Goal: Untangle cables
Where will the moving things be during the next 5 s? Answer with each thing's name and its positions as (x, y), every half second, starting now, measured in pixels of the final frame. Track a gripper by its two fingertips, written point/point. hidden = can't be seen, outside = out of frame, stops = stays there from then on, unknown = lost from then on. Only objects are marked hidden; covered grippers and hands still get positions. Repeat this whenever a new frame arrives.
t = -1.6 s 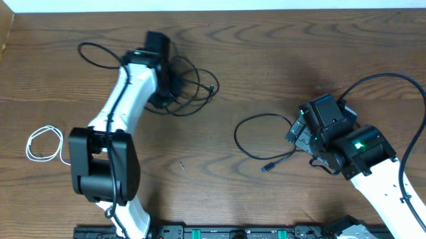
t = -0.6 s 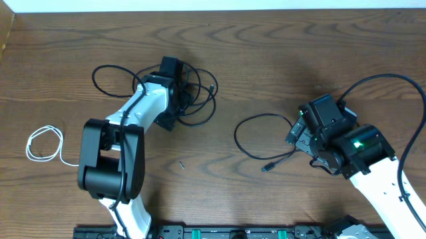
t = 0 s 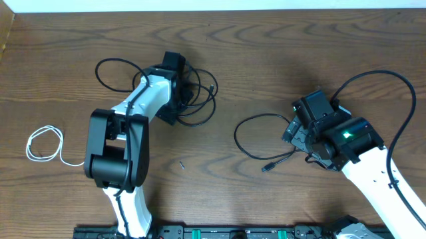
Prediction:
long coiled black cable: (181, 94) (173, 96) (166, 98) (119, 88) (85, 91) stops
robot's left gripper: (172, 121)/(184, 104) (174, 120)/(184, 109) (167, 120)/(167, 119) (115, 107)/(115, 106) (88, 112)/(89, 111) (79, 116)/(88, 91) (98, 95)/(110, 66) (171, 115)/(199, 101) (238, 124)/(265, 140) (268, 144)/(285, 166) (275, 157)/(280, 164)
robot's right gripper: (292, 133)/(325, 153) (288, 135)/(320, 153) (287, 138)/(320, 156) (286, 137)/(320, 155) (283, 131)/(316, 149) (282, 132)/(314, 150) (283, 132)/(315, 150) (321, 143)/(352, 170) (355, 158)/(382, 189) (358, 159)/(386, 191) (359, 159)/(387, 191)

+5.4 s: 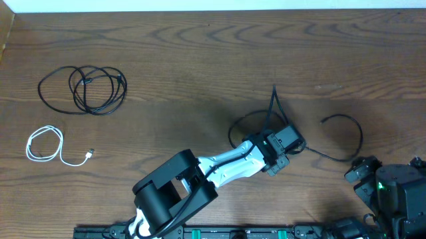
short black USB cable: (293, 138) (288, 129) (284, 133) (284, 133) (284, 133) (284, 133) (283, 139) (283, 139) (282, 137) (269, 130) (248, 113)
robot's left gripper: (273, 154)/(274, 155) (251, 118)/(252, 119) (248, 135)/(248, 136) (244, 124)/(245, 125) (241, 125)/(242, 126) (242, 124)/(243, 125) (242, 124)/(243, 125) (242, 124)/(243, 125) (242, 124)/(243, 125) (224, 112)/(225, 112) (207, 99)/(208, 98)
robot's right gripper: (359, 160)/(388, 192) (350, 161)/(378, 191) (339, 158)/(366, 187) (328, 137)/(355, 162) (336, 114)/(347, 133) (333, 96)/(343, 110) (322, 102)/(335, 115) (325, 100)/(341, 113) (313, 108)/(326, 122) (308, 103)/(308, 103) (277, 70)/(277, 70)

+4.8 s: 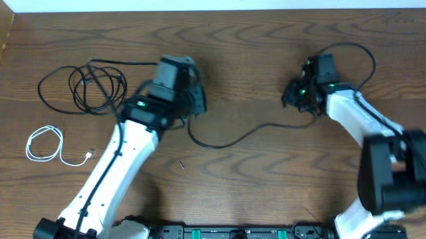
short black USB cable: (253, 120) (241, 102) (244, 127) (264, 129) (277, 130) (277, 130) (277, 130) (274, 125) (261, 117) (242, 120) (236, 124)
robot's left gripper: (199, 96)/(201, 96) (220, 107)/(221, 107) (240, 112)/(240, 112) (245, 118)/(245, 119) (243, 123)/(244, 124) (238, 124)/(239, 125) (238, 123)/(239, 124) (238, 123)/(239, 124) (238, 123)/(239, 124) (242, 135)/(243, 135) (258, 140)/(259, 141)
robot's right gripper: (283, 89)/(283, 89) (268, 82)/(268, 82) (255, 108)/(255, 108) (263, 107)/(266, 104) (313, 131)/(333, 139) (312, 132)/(335, 147) (331, 142)/(348, 163) (330, 140)/(341, 155) (306, 115)/(306, 115) (285, 114)/(285, 114) (282, 119)/(282, 119)

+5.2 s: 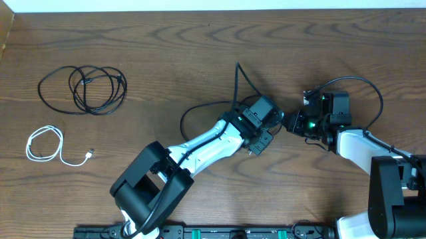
short black USB cable: (234, 125) (230, 124) (228, 126) (230, 129) (228, 123) (224, 114) (221, 107) (216, 99) (200, 87) (185, 76) (171, 67)
robot's left gripper: (258, 135)/(260, 137) (250, 126)/(262, 137) (241, 128)/(263, 144) (251, 138)/(256, 142) (250, 134)/(251, 135) (213, 73)/(214, 73) (216, 84)/(218, 85) (214, 93)/(235, 106) (214, 106)/(229, 116) (218, 94)/(219, 95) (172, 75)/(173, 75)
robot's right gripper: (282, 120)/(282, 120) (283, 122)/(283, 122) (283, 123)/(283, 123) (284, 123)/(285, 123) (272, 122)/(293, 132) (277, 132)/(298, 148) (275, 134)/(298, 149) (273, 135)/(297, 149) (273, 135)/(297, 149) (273, 135)/(297, 149) (273, 131)/(296, 145)

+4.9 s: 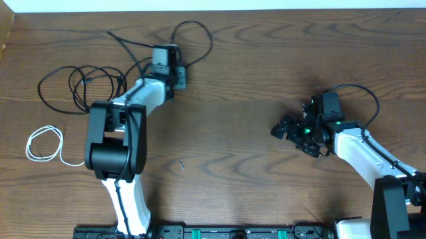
long coiled black cable: (87, 90) (87, 90) (87, 90) (87, 90) (87, 90) (87, 90) (87, 90) (87, 90) (85, 89) (75, 84) (71, 82)
robot's left gripper: (173, 74)/(174, 74) (178, 75)/(178, 75) (175, 70)/(181, 54) (192, 57)/(199, 52) (215, 63)/(219, 62) (155, 62)/(185, 55) (128, 93)/(129, 92) (123, 111)/(124, 110) (121, 104)/(122, 103) (100, 100)/(100, 99) (103, 82)/(103, 81)
robot's right gripper: (273, 132)/(296, 146) (272, 131)/(296, 145) (267, 133)/(293, 144) stops

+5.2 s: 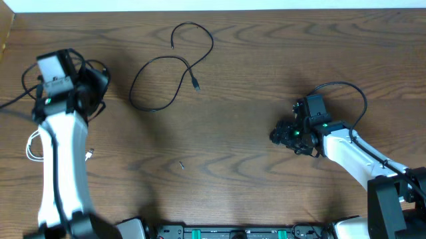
robot's left gripper: (99, 86)/(100, 85) (105, 109)/(106, 108) (118, 164)/(136, 160) (120, 184)/(153, 175) (125, 194)/(157, 183) stops
robot's right gripper: (271, 137)/(289, 145) (269, 143)/(292, 151) (290, 98)/(320, 95) (311, 103)/(342, 99) (308, 115)/(340, 117) (323, 113)/(356, 119) (340, 130)/(371, 136) (336, 125)/(365, 130) (331, 128)/(361, 134) (327, 131)/(362, 135) (326, 131)/(362, 135)

